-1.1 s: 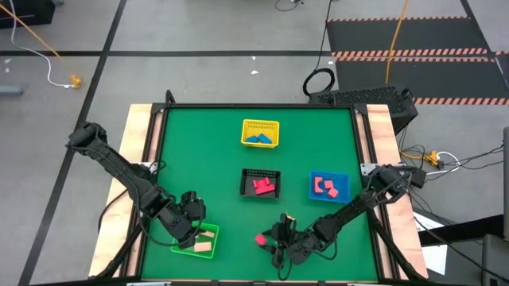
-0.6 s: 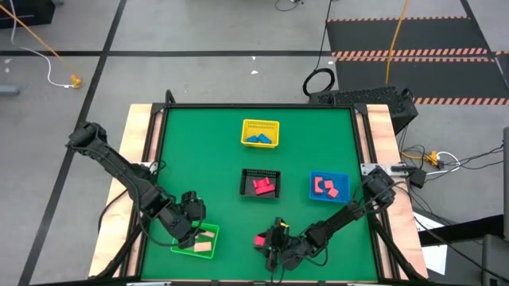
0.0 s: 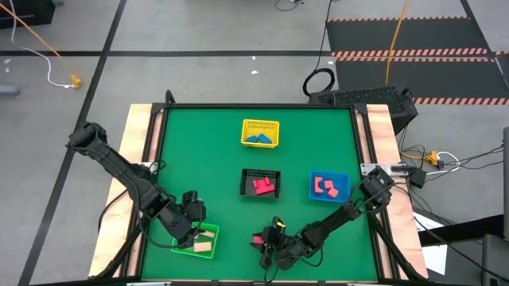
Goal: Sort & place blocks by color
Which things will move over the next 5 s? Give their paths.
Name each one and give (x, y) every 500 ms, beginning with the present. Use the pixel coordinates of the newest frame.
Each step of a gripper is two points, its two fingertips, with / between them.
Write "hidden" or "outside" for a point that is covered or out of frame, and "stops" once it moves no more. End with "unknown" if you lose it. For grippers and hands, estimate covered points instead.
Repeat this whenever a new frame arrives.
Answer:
red block: (258, 240) (256, 213) (256, 185) hidden (260, 181) stops
robot's left gripper: (206, 219)/(205, 233) (208, 216)/(208, 230) (216, 203)/(217, 216) (220, 189)/(223, 201) (208, 165)/(211, 177) (184, 141)/(187, 153) (169, 133)/(172, 144) (165, 132)/(169, 142) (186, 143)/(190, 152) (196, 149)/(199, 157) (200, 156)/(203, 163)
robot's right gripper: (252, 242)/(254, 236) (246, 221)/(249, 215) (249, 178)/(253, 173) (250, 186)/(256, 179) (271, 167)/(275, 158) (289, 166)/(293, 160) (294, 167)/(297, 160) (299, 167)/(301, 161) stops

